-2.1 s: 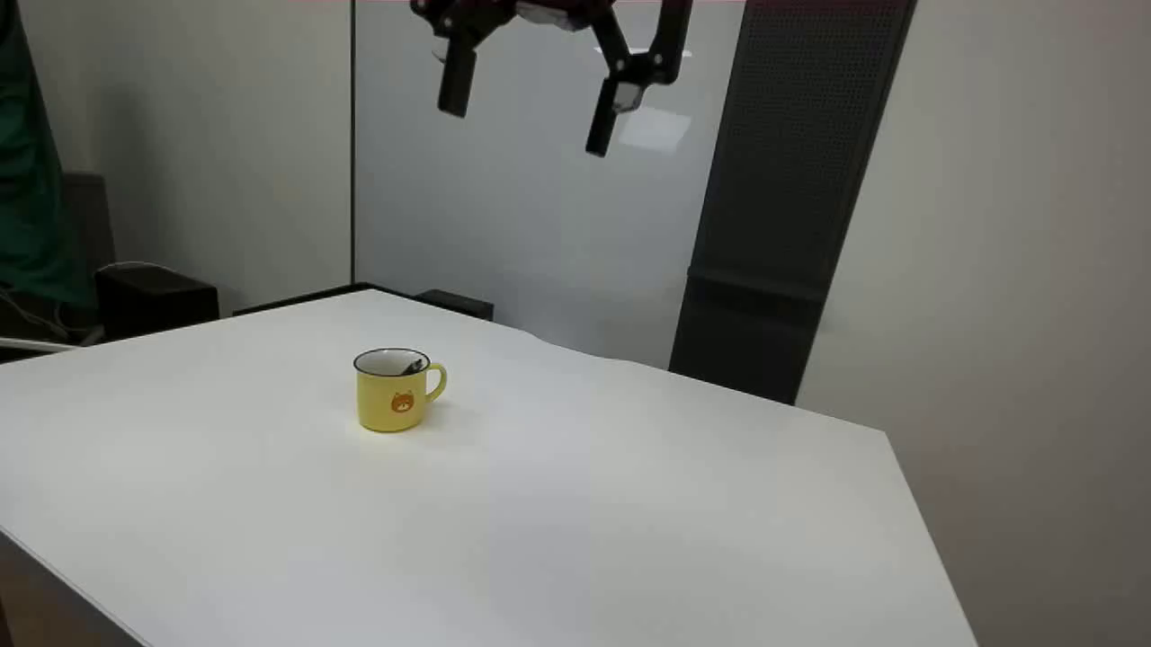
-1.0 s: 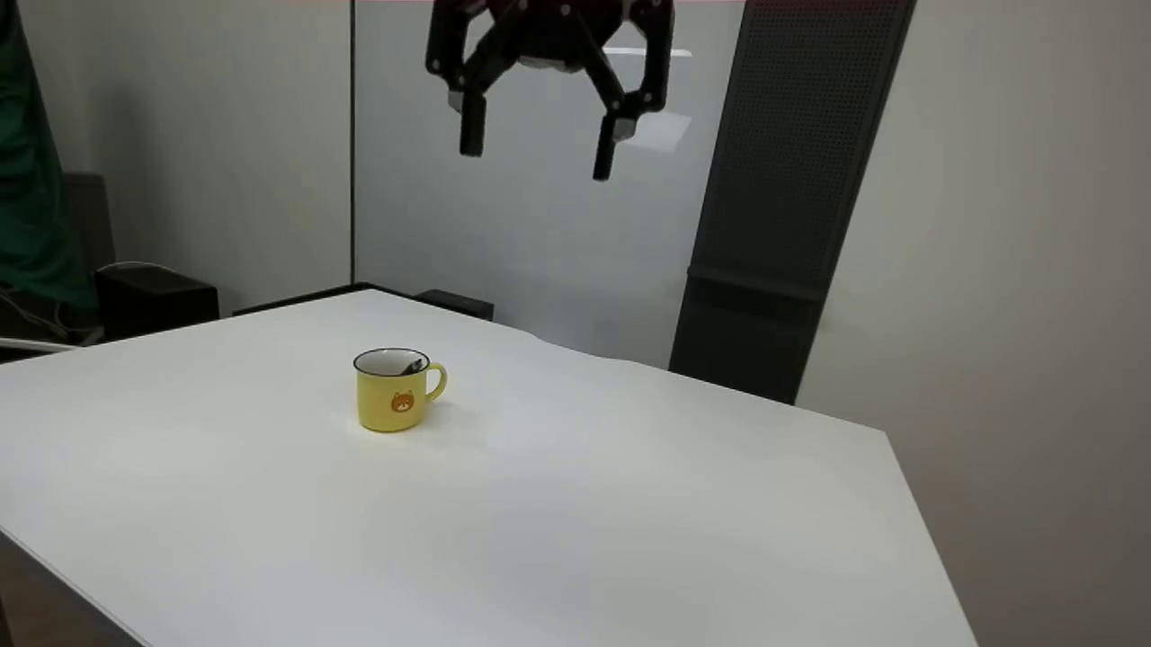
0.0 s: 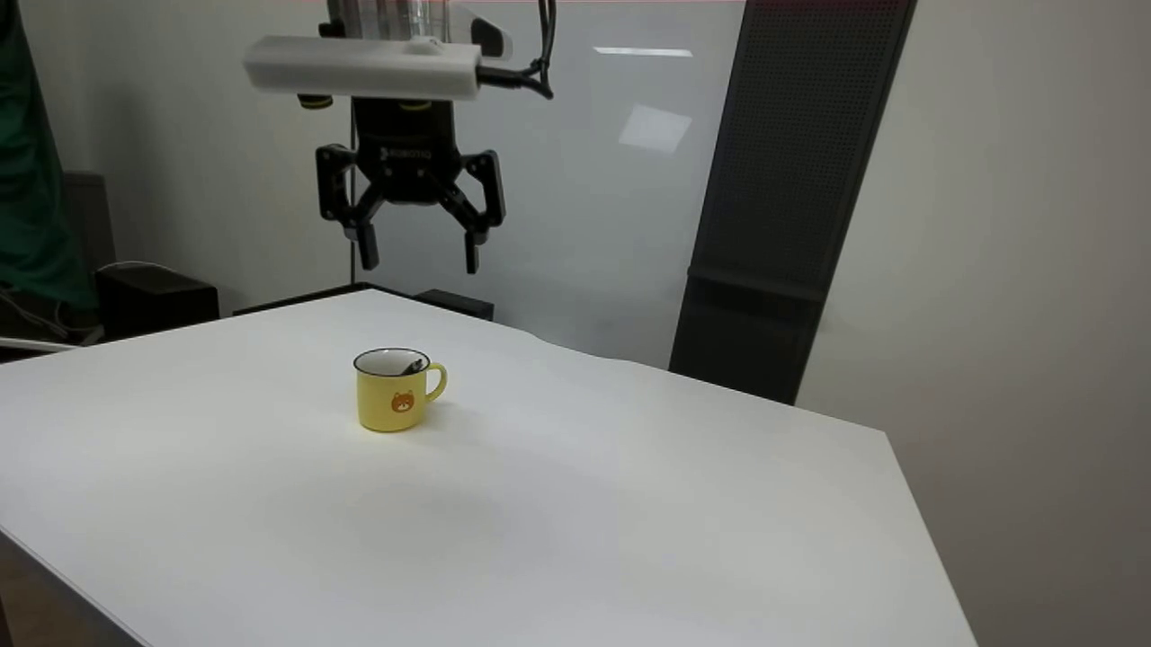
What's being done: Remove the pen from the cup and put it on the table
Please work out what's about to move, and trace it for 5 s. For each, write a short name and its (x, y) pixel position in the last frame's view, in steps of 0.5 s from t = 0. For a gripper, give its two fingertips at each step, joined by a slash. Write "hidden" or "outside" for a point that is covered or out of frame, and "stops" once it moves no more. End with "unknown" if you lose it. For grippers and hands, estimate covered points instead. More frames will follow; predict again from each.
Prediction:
gripper: (471, 268)/(378, 265) (477, 286)/(404, 279) (451, 342)/(388, 328) (431, 356)/(375, 340) (431, 358)/(397, 347) (420, 359)/(415, 357) (427, 354)/(420, 351) (428, 348)/(394, 334) (428, 361)/(379, 337) (412, 369)/(388, 356) (396, 370)/(395, 370)

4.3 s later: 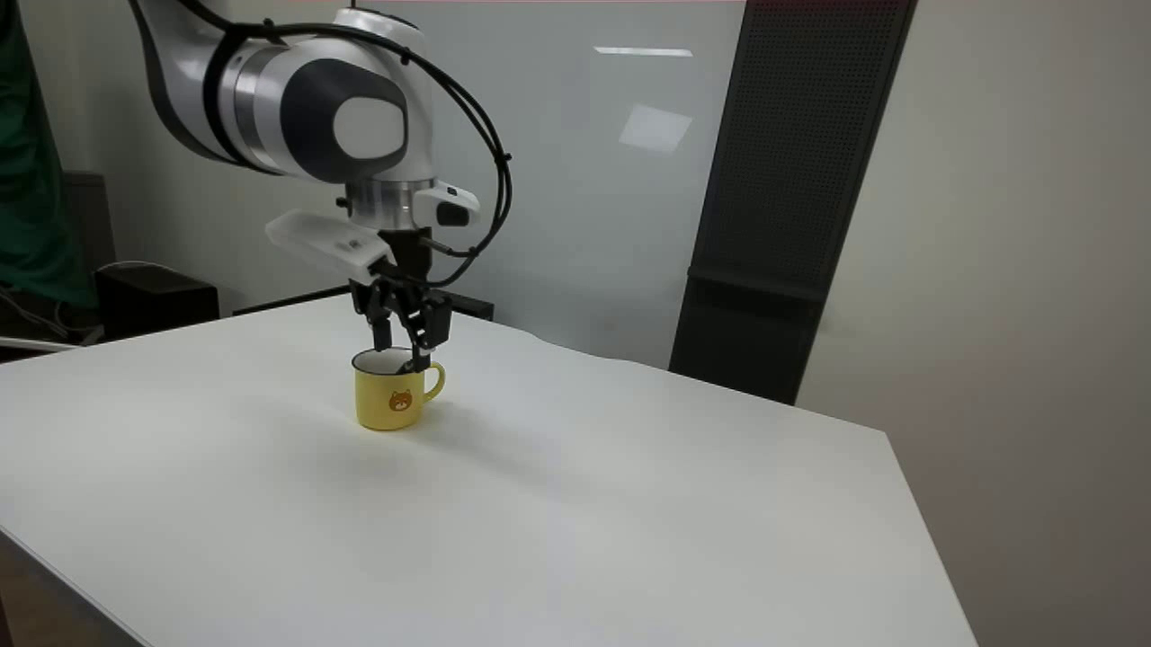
gripper: (421, 367)/(385, 349) (403, 369)/(393, 364) (395, 374)/(391, 372) (411, 365)/(380, 348) (427, 362)/(378, 335) (420, 368)/(396, 355) (411, 362)/(411, 362) (412, 368)/(394, 359) (421, 359)/(367, 343) (411, 360)/(377, 351) (396, 361)/(392, 360)

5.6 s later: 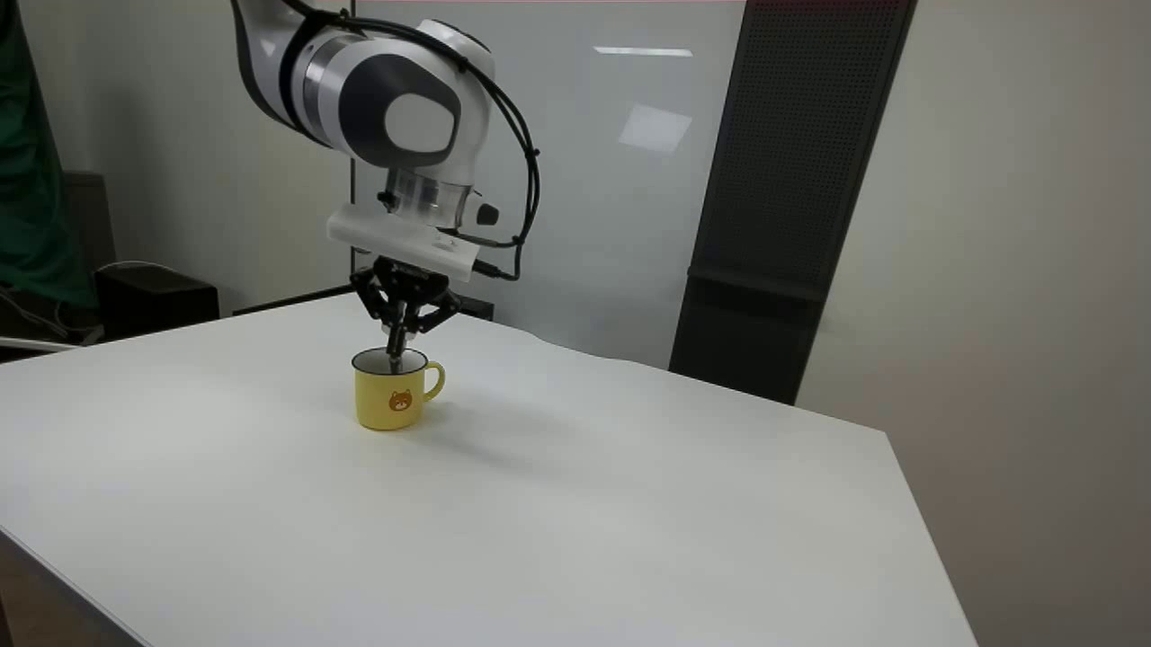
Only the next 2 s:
black pen: (394, 376) (425, 319) (477, 272) (507, 287) (497, 338)
gripper: (398, 352)/(395, 351) (416, 275)/(413, 274) (472, 220)/(469, 220) (510, 267)/(507, 266) (491, 322)/(487, 321)

